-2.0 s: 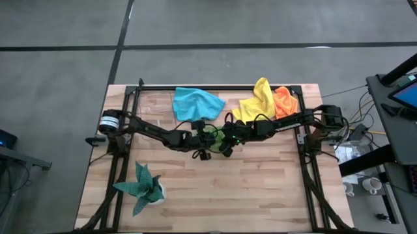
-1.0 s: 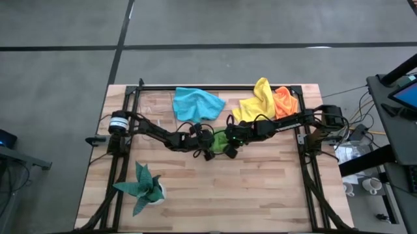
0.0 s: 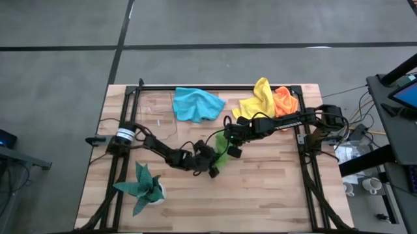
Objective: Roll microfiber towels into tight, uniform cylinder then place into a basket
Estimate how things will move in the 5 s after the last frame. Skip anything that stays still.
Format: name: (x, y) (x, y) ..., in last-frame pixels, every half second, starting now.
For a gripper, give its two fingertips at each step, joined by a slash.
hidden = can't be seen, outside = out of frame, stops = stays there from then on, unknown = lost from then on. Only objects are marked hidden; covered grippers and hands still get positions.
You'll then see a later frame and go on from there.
robot's left gripper: (219, 155)/(219, 155) (217, 152)/(217, 152) (225, 138)/(225, 138) (227, 137)/(227, 137) (225, 140)/(225, 140) stops
robot's right gripper: (231, 139)/(231, 139) (235, 139)/(235, 139) (234, 140)/(234, 140) (234, 141)/(234, 141) (233, 141)/(233, 140) (234, 146)/(236, 140) (236, 140)/(240, 135) (235, 143)/(239, 138) (238, 148)/(241, 144) (239, 140)/(240, 138) (229, 139)/(229, 139)

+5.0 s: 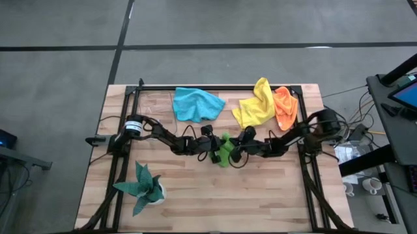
robot's right gripper: (229, 139)/(229, 139) (230, 143)/(230, 143) (230, 143)/(230, 143) (232, 143)/(232, 143) (234, 148)/(234, 148) (245, 142)/(245, 142) (242, 145)/(247, 142) (237, 147)/(241, 144) (240, 146)/(240, 146) (244, 139)/(244, 139) (244, 138)/(244, 138)

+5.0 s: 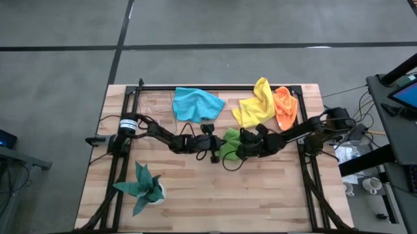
green microfiber towel: (231, 144) (231, 148) (229, 148) (227, 150) (226, 151) (226, 153) (226, 155) (225, 156) (223, 156) (221, 155) (220, 154)
robot's left gripper: (227, 141)/(227, 141) (226, 146)/(226, 146) (226, 142)/(226, 142) (226, 144)/(226, 144) (221, 153)/(221, 153) (221, 167)/(221, 167) (221, 164)/(221, 164) (217, 167)/(217, 167) (219, 155)/(219, 155) (220, 153)/(220, 153) (221, 150)/(221, 150)
robot's right gripper: (244, 138)/(244, 138) (242, 141)/(242, 141) (237, 142)/(237, 142) (236, 146)/(236, 146) (235, 146)/(235, 146) (236, 149)/(236, 149) (235, 154)/(235, 154) (234, 161)/(234, 161) (231, 163)/(231, 163) (228, 159)/(228, 159) (227, 159)/(227, 159)

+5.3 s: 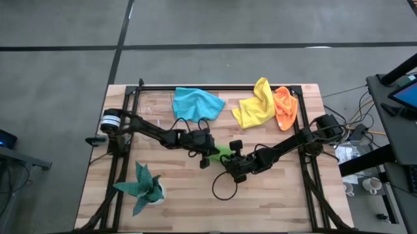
robot's left gripper: (219, 152)/(219, 152) (218, 153)/(218, 153) (218, 152)/(218, 152) (218, 152)/(218, 152) (215, 144)/(215, 144) (219, 139)/(219, 139) (220, 150)/(220, 150) stops
robot's right gripper: (227, 159)/(227, 159) (227, 158)/(227, 157) (226, 153)/(227, 150) (220, 155)/(220, 153) (220, 156)/(220, 156) (220, 156)/(220, 156) (220, 156)/(220, 156) (220, 156)/(220, 156) (222, 148)/(222, 148) (222, 156)/(222, 156) (223, 162)/(223, 162)

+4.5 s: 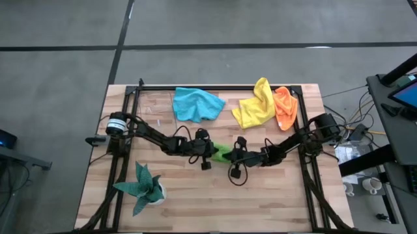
robot's right gripper: (222, 156)/(222, 156) (223, 162)/(223, 162) (222, 170)/(222, 164) (225, 154)/(226, 152) (223, 162)/(223, 162) (223, 162)/(223, 162) (223, 162)/(223, 162) (223, 161)/(223, 161) (220, 161)/(220, 161) (222, 154)/(222, 154) (225, 152)/(225, 152)

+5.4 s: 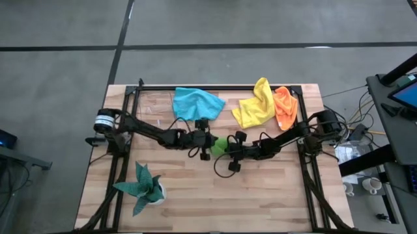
green microfiber towel: (220, 146) (220, 147) (220, 147) (220, 146) (221, 145) (221, 145) (221, 145) (222, 146) (221, 145) (209, 133) (198, 122)
robot's left gripper: (218, 137)/(218, 137) (219, 131)/(219, 131) (219, 134)/(219, 138) (218, 140)/(218, 146) (223, 131)/(222, 139) (219, 137)/(219, 143) (221, 139)/(220, 146) (222, 142)/(221, 148) (221, 143)/(221, 144) (212, 133)/(212, 134) (180, 116)/(180, 117)

